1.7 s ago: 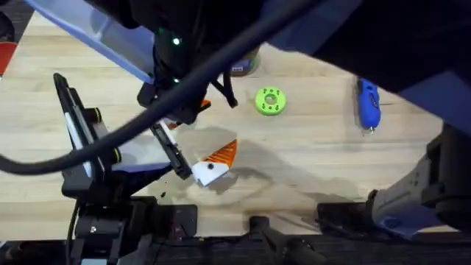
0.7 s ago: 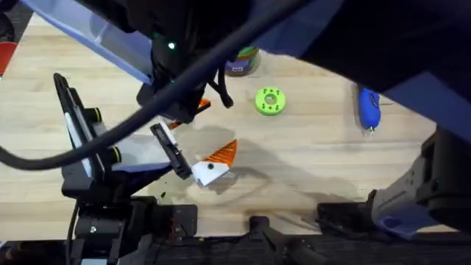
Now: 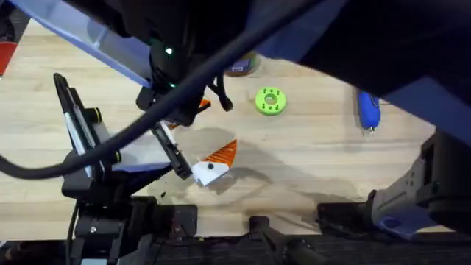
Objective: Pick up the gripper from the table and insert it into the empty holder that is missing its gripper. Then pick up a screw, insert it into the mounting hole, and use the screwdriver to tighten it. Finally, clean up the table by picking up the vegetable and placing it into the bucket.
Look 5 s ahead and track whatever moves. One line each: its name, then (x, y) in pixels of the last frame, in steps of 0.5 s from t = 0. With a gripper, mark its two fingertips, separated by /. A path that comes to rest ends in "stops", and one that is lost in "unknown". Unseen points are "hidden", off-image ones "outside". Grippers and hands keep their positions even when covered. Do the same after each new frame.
small black screw: hidden hidden hidden hidden hidden hidden (175, 110) (179, 117) (183, 123) (187, 129) (187, 129)
robot's left gripper: (212, 107)/(237, 141) (212, 107)/(237, 140) (212, 107)/(237, 140) (212, 107)/(237, 140) (212, 107)/(237, 140) (212, 107)/(237, 141) (212, 107)/(237, 141) (212, 107)/(237, 141) (212, 107)/(237, 141) (224, 123)/(224, 123) (224, 123)/(224, 123)
robot's right gripper: (175, 105)/(175, 105) (176, 107)/(176, 107) (172, 107)/(172, 107) (173, 109)/(173, 109) (170, 116)/(188, 76) (191, 100)/(220, 61) (245, 86)/(282, 66) (306, 70)/(349, 65) (311, 74)/(351, 73) (309, 77)/(350, 75) (336, 75)/(379, 82)

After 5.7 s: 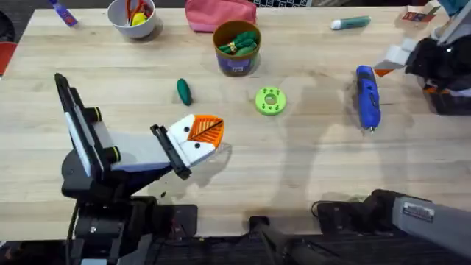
blue electric screwdriver: (369, 99) (369, 99) (369, 99) (369, 99) (374, 69) (362, 22) (304, 0) (247, 6) (207, 19) (188, 30) (180, 39)
robot's right gripper: (384, 72)/(424, 85) (363, 80)/(398, 86) (354, 90)/(383, 93) (369, 91)/(369, 91) (380, 54)/(380, 54) outside outside outside outside outside (155, 18)/(155, 18)

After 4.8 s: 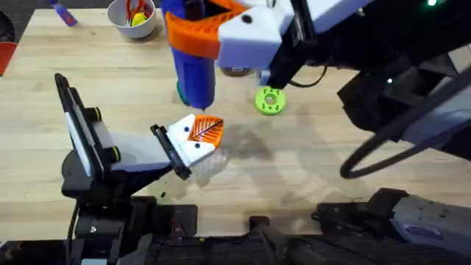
blue electric screwdriver: (188, 35) (169, 46) (160, 53) (152, 57) (146, 60) (144, 60) (144, 61) (144, 62) (144, 63) (144, 65) (135, 53)
robot's right gripper: (165, 4)/(165, 4) (151, 31)/(151, 31) (140, 49)/(140, 49) (136, 60)/(136, 60) (134, 64)/(134, 64) (132, 65)/(132, 65) (133, 68)/(133, 68) stops

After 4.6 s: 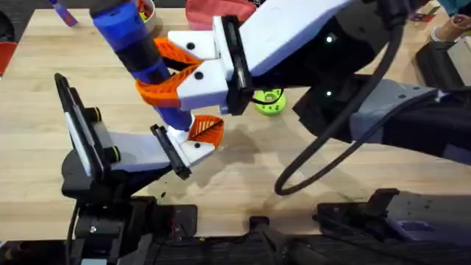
blue electric screwdriver: (144, 65) (132, 50) (120, 36) (182, 38) (287, 52) (339, 78) (343, 97) stops
small black screw: hidden hidden (187, 129) (187, 129) (187, 129) (187, 129) (187, 129) (174, 122) (142, 105) (117, 91) hidden
robot's left gripper: (224, 123)/(224, 123) (224, 123)/(224, 123) (224, 123)/(224, 123) (224, 123)/(224, 123) (224, 123)/(224, 123) (224, 123)/(224, 123) (224, 123)/(224, 123) (217, 113)/(231, 132) (204, 99)/(233, 130) (146, 74)/(189, 80) (151, 65)/(188, 62)
robot's right gripper: (134, 70)/(134, 70) (134, 70)/(134, 70) (111, 47)/(111, 47) (133, 29)/(133, 29) (295, 34)/(295, 34) (327, 78)/(327, 78) (332, 96)/(333, 93) (320, 94)/(335, 63) (295, 67)/(328, 35) (314, 60)/(356, 50) (314, 58)/(356, 49)

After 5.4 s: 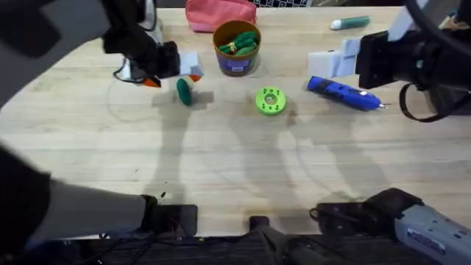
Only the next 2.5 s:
green toy cucumber: (184, 91) (184, 91) (180, 91) (193, 14) (224, 32) (224, 40)
robot's left gripper: (164, 86)/(196, 78) (172, 99)/(202, 91) (184, 91)/(184, 91) (200, 11)/(200, 11) (230, 27)/(230, 27) (213, 33)/(245, 31)

